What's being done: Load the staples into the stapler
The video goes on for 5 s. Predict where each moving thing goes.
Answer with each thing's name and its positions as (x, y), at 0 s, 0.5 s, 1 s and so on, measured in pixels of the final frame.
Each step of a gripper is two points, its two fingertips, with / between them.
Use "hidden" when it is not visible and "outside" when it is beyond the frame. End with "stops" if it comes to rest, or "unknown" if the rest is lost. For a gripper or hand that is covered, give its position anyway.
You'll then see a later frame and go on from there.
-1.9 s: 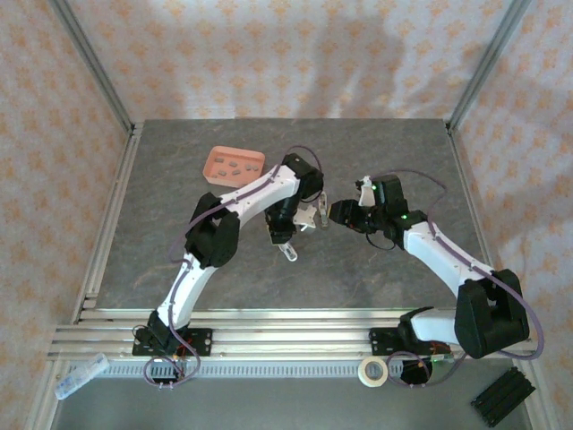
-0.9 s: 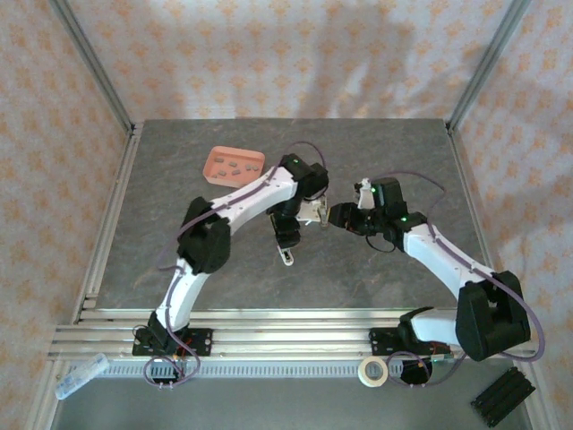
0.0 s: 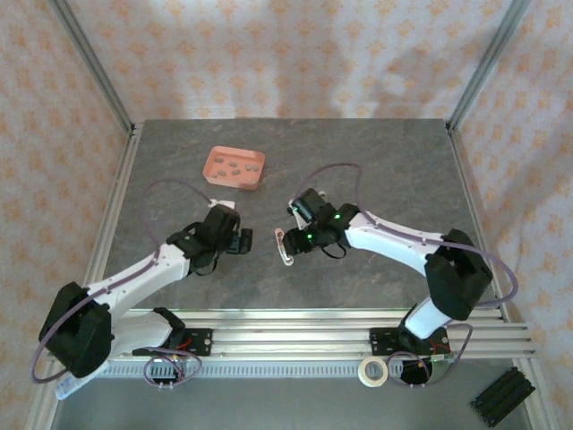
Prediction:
pink and white stapler: (284, 247) (284, 247) (284, 246) (311, 223) (339, 206) (345, 205) stops
pink tray of staples: (234, 168) (234, 168) (234, 168) (234, 168) (234, 168) (234, 168) (234, 168) (234, 168) (234, 168) (234, 170) (243, 185)
robot's left gripper: (213, 231)/(245, 234) (213, 231)/(243, 229) (212, 230)/(242, 227) (212, 230)/(243, 229) (222, 231)/(252, 232) (225, 229)/(254, 229) (228, 196)/(257, 196) (245, 167)/(271, 171) (255, 174)/(277, 179) (255, 185)/(275, 190) (257, 202)/(278, 209)
robot's right gripper: (289, 246)/(304, 240) (281, 250)/(296, 244) (279, 249)/(291, 245) (302, 229)/(309, 227) (338, 207)/(346, 206) (340, 208)/(350, 207) (338, 190)/(353, 190) (332, 194)/(346, 194) (332, 200)/(345, 201) (334, 206)/(347, 207) (333, 209)/(345, 210)

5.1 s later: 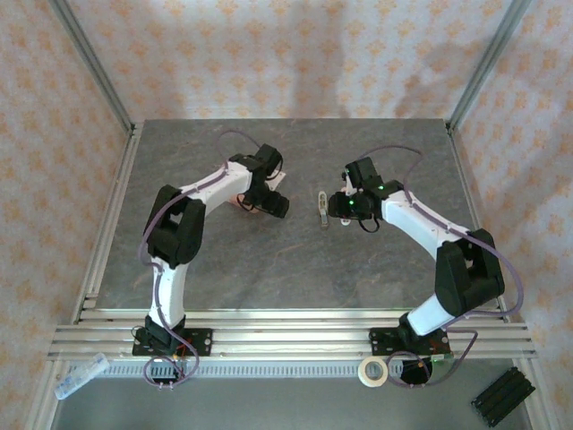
pink tray of staples: (245, 189) (248, 194) (252, 199) (254, 203) stops
robot's left gripper: (259, 206)/(280, 214) (271, 224)/(292, 233) (278, 233)/(300, 242) (257, 218)/(282, 225) (203, 222)/(232, 218) (187, 230)/(215, 222) (188, 233)/(215, 224) (192, 234)/(218, 225) (192, 234)/(218, 225) (191, 230)/(218, 221) (201, 230)/(225, 223)
robot's right gripper: (333, 210)/(345, 210) (329, 209)/(342, 210) (323, 211)/(335, 212) (312, 200)/(323, 200) (275, 208)/(286, 205) (260, 206)/(270, 202) (264, 205)/(275, 202) (266, 206)/(275, 203) (266, 205)/(271, 204) (266, 204)/(270, 203) (274, 195)/(278, 194)

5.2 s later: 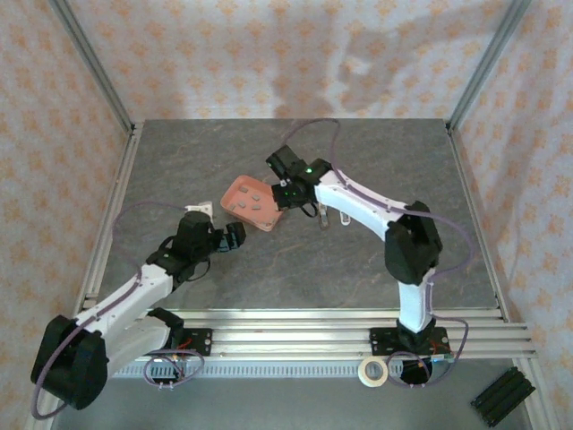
robot's left gripper: (214, 232)/(240, 227) (239, 230)/(265, 230) (239, 229)/(265, 228) (238, 228)/(265, 228) (237, 228)/(264, 228) (238, 227)/(264, 227) (237, 229)/(264, 228) (236, 229)/(262, 229) (225, 233)/(252, 232) (231, 225)/(258, 225) (231, 221)/(258, 223)
robot's right gripper: (284, 200)/(288, 199) (321, 234)/(325, 233) (329, 253)/(332, 253) (326, 255)/(335, 255) (328, 257)/(337, 256) (324, 258)/(333, 257) (327, 260)/(334, 259) (328, 260)/(332, 259) (317, 230)/(321, 230) (314, 216)/(318, 216) (318, 212)/(322, 211)

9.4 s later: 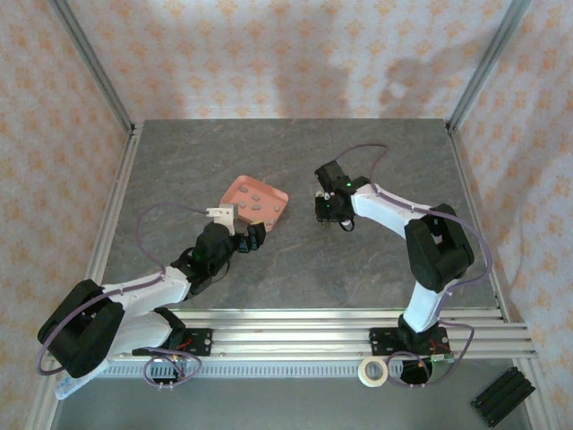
robot's right gripper: (323, 215)/(330, 215) (320, 217)/(331, 217) (319, 221)/(330, 221) (320, 223)/(329, 223) (322, 224)/(328, 223) (323, 235)/(330, 234) (323, 229)/(334, 227) (319, 224)/(328, 222) stops

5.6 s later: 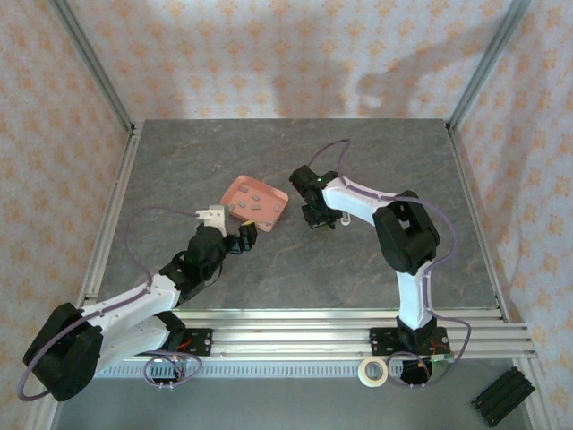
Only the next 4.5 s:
robot's right gripper: (321, 221)/(326, 220) (322, 219)/(326, 218) (322, 217)/(326, 216) (325, 215)/(328, 214) (334, 218)/(338, 217) (343, 233)/(347, 232) (337, 231)/(344, 229) (320, 219)/(327, 217) stops

